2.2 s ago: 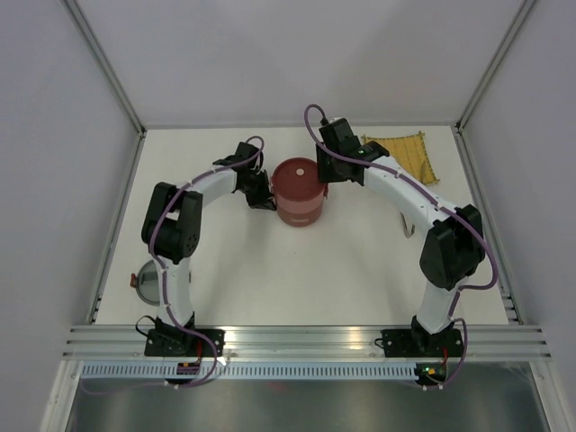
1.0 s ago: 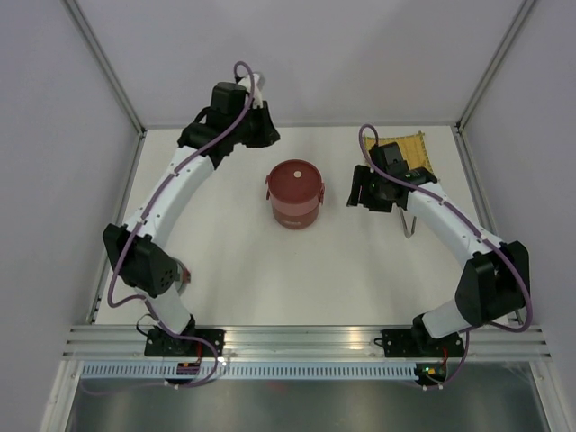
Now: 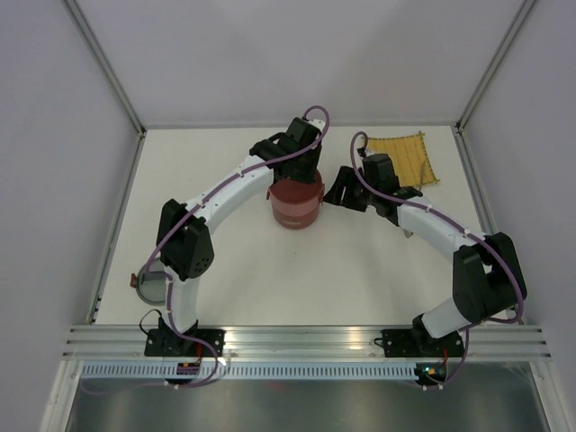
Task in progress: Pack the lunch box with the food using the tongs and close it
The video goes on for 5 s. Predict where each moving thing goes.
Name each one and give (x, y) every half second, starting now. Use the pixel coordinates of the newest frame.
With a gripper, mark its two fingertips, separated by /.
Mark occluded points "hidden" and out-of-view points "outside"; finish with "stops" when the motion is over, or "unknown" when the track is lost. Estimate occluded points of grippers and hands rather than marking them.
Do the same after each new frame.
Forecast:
robot's right gripper: (325, 198)/(340, 202) (320, 202)/(334, 206) (324, 200)/(339, 205) (325, 194)/(340, 199) (321, 198)/(337, 202) (322, 199)/(337, 202) (334, 204)/(341, 206) (323, 208)/(327, 209) (339, 200)/(342, 201) (324, 207)/(324, 207) (320, 201)/(320, 201)

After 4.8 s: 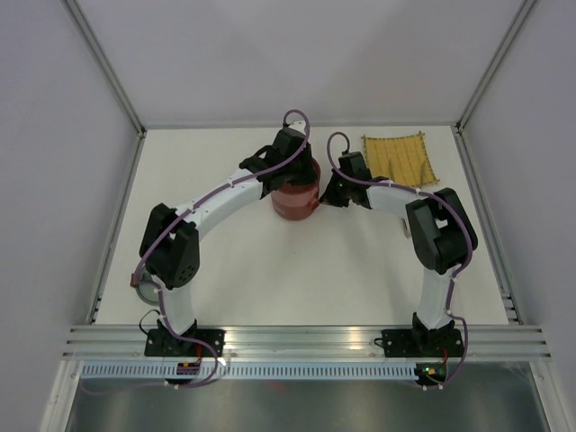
dark red round lunch box: (295, 186) (294, 186) (293, 185) (293, 183) (293, 179) (291, 174) (291, 174) (291, 174) (293, 177) (295, 186) (293, 195)
robot's left gripper: (315, 179)/(315, 179) (288, 169)/(288, 169) (243, 132)/(245, 132) (270, 157)/(272, 157) (264, 181)/(265, 181) (249, 177)/(252, 177) (260, 128)/(270, 128) (265, 148)/(274, 150) (266, 164)/(270, 164) (270, 182)/(274, 182) (269, 186)/(277, 187)
robot's right gripper: (320, 201)/(320, 201) (323, 196)/(323, 196) (334, 193)/(334, 193) (318, 207)/(318, 207) (321, 193)/(321, 193) (337, 180)/(337, 180) (324, 144)/(342, 147) (305, 164)/(321, 166) (314, 157)/(314, 157) (314, 164)/(314, 164) (311, 165)/(316, 165)

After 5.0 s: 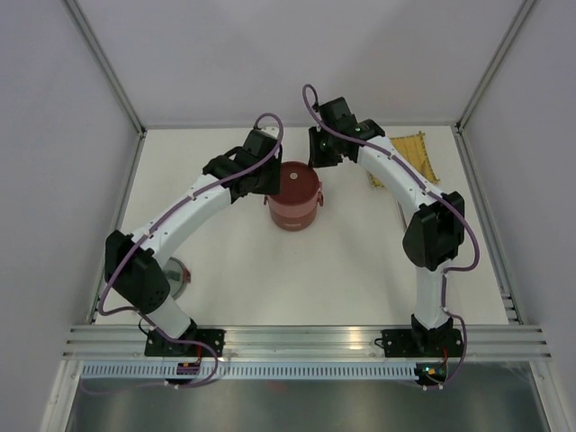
dark red round lunch box: (292, 195) (292, 195) (292, 195) (291, 195) (289, 195) (289, 195) (290, 198) (290, 199) (290, 199) (288, 203) (291, 207)
robot's left gripper: (269, 186)/(278, 187) (226, 162)/(239, 160) (235, 199)/(239, 198) (252, 199)/(254, 199) (260, 196)/(262, 195) (260, 196)/(261, 196) (260, 199)/(261, 199) (254, 201)/(255, 201) (254, 194)/(255, 194) (260, 200)/(260, 199) (260, 199)/(261, 199)
robot's right gripper: (311, 165)/(316, 165) (357, 152)/(361, 153) (344, 206)/(344, 206) (322, 205)/(322, 205) (318, 204)/(318, 204) (317, 203)/(317, 203) (320, 205)/(320, 205) (329, 192)/(329, 192) (323, 185)/(323, 185) (315, 195)/(315, 195) (318, 205)/(318, 205)

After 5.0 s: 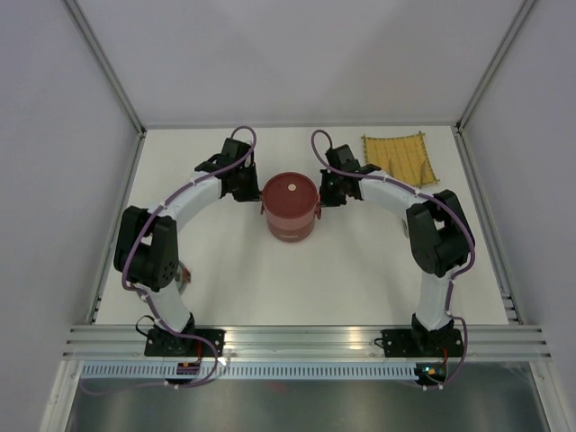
robot's right gripper: (318, 205)/(318, 205) (339, 207)/(339, 207) (326, 212)/(326, 212) (324, 208)/(324, 208) (321, 212)/(321, 212) (320, 209)/(320, 209) (319, 202)/(319, 202) (332, 202)/(332, 202) (325, 206)/(325, 206) (314, 210)/(314, 210) (313, 209)/(313, 209)

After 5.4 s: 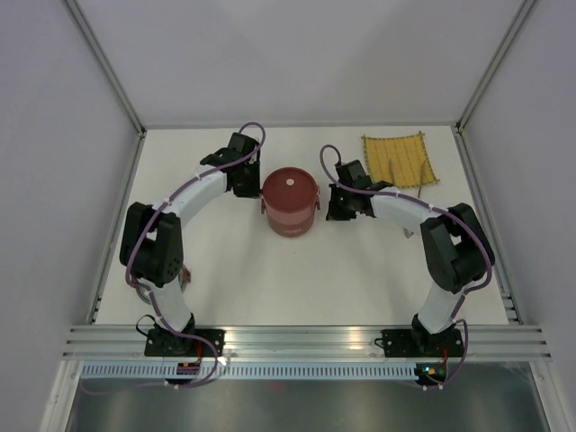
robot's left gripper: (257, 196)/(258, 196) (258, 193)/(259, 193) (244, 199)/(244, 199) (253, 208)/(253, 208) (256, 212)/(256, 212) (250, 213)/(250, 213) (245, 214)/(245, 214) (253, 212)/(253, 212) stops
robot's right gripper: (327, 218)/(327, 218) (332, 201)/(332, 201) (337, 196)/(337, 196) (318, 209)/(318, 209) stops

